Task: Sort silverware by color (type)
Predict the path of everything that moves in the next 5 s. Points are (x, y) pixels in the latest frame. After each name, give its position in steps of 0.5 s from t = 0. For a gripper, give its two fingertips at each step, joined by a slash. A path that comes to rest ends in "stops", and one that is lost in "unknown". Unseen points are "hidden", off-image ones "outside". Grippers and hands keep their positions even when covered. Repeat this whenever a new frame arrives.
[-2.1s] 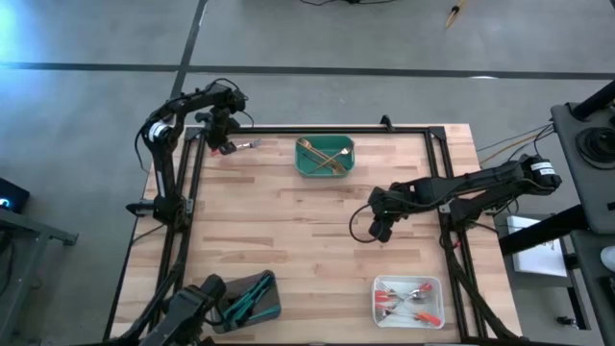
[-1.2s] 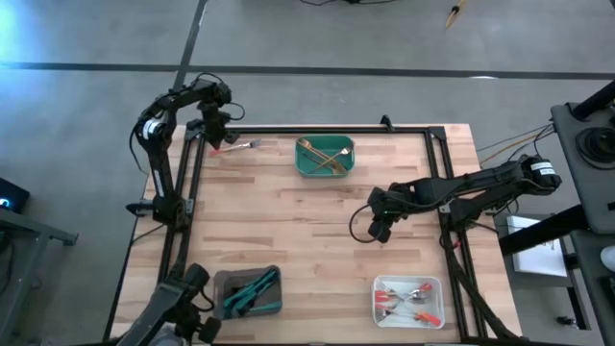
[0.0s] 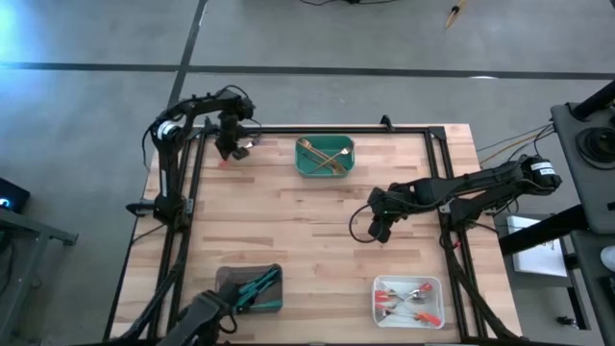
fork with orange handle: (238, 153) (249, 159) (254, 159) (254, 159) (255, 160) (249, 161) (241, 161) (241, 160) (242, 160) (268, 159) (296, 158)
robot's left gripper: (224, 159)/(224, 159) (245, 171)/(245, 171) (252, 174)/(252, 174) (250, 170)/(253, 174) (254, 157)/(261, 161) (254, 160)/(261, 162) (247, 152)/(253, 155) (236, 156)/(243, 159) (241, 159)/(242, 159) (257, 163)/(257, 163) (296, 156)/(296, 156)
robot's right gripper: (373, 220)/(375, 216) (373, 220)/(375, 215) (373, 220)/(375, 215) (374, 212)/(376, 208) (385, 196)/(388, 192) (387, 191)/(390, 187) (386, 191)/(388, 187) (385, 191)/(387, 187) (382, 190)/(385, 186) (380, 189)/(383, 186) (351, 161)/(354, 160)

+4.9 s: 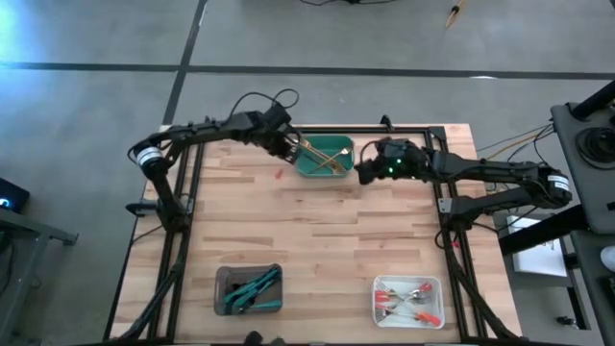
fork with orange handle: (289, 159) (311, 155) (319, 152) (320, 152) (318, 153) (312, 154) (314, 155) (321, 161) (327, 161) (354, 201) (390, 269)
robot's left gripper: (288, 156)/(288, 156) (315, 155)/(315, 155) (321, 147)/(321, 147) (321, 151)/(321, 151) (322, 154)/(322, 154) (318, 146)/(318, 146) (321, 147)/(321, 147) (323, 151)/(323, 151) (323, 151)/(323, 151) (292, 173)/(292, 173) (264, 187)/(264, 187)
robot's right gripper: (355, 168)/(358, 167) (340, 153)/(344, 153) (324, 141)/(330, 140) (319, 139)/(326, 138) (320, 138)/(326, 137) (325, 135)/(331, 133) (329, 135)/(335, 133) (330, 135)/(336, 133) (333, 132)/(333, 132) (345, 166)/(345, 166) (374, 247)/(374, 247)

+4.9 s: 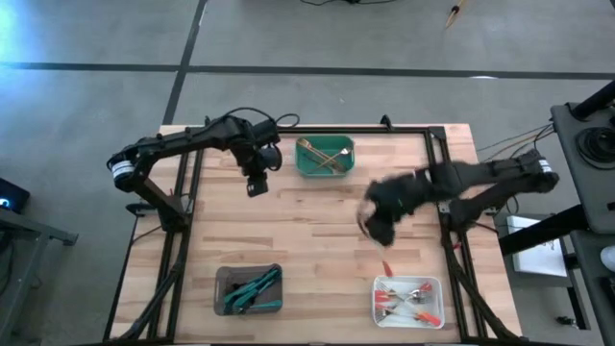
fork with orange handle: (381, 257) (415, 303) (426, 307) stops
white bin with orange utensils: (408, 302) (408, 302) (420, 303) stops
robot's right gripper: (364, 224)/(364, 224) (398, 272)/(398, 272) (409, 288)/(409, 288) (410, 296)/(409, 292) (423, 296)/(421, 292) (401, 264)/(399, 260) (379, 234)/(378, 231) (371, 191)/(371, 188) (379, 166)/(380, 164) (383, 160)/(384, 159) (390, 158)/(392, 156)

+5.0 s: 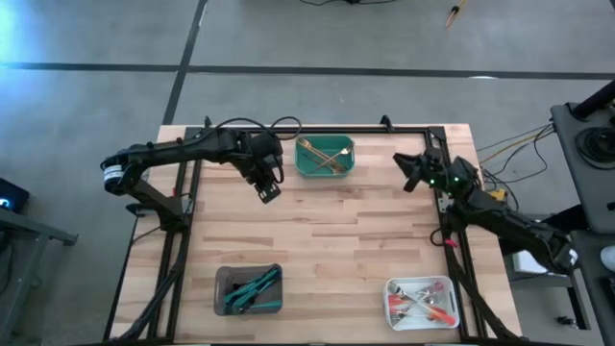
robot's left gripper: (271, 188)/(271, 188) (272, 187)/(272, 187) (278, 178)/(278, 178) (272, 180)/(272, 180) (251, 174)/(251, 174) (227, 148)/(227, 148) (230, 157)/(230, 157) (236, 166)/(236, 166) stops
robot's right gripper: (391, 157)/(393, 155) (405, 145)/(406, 144) stops

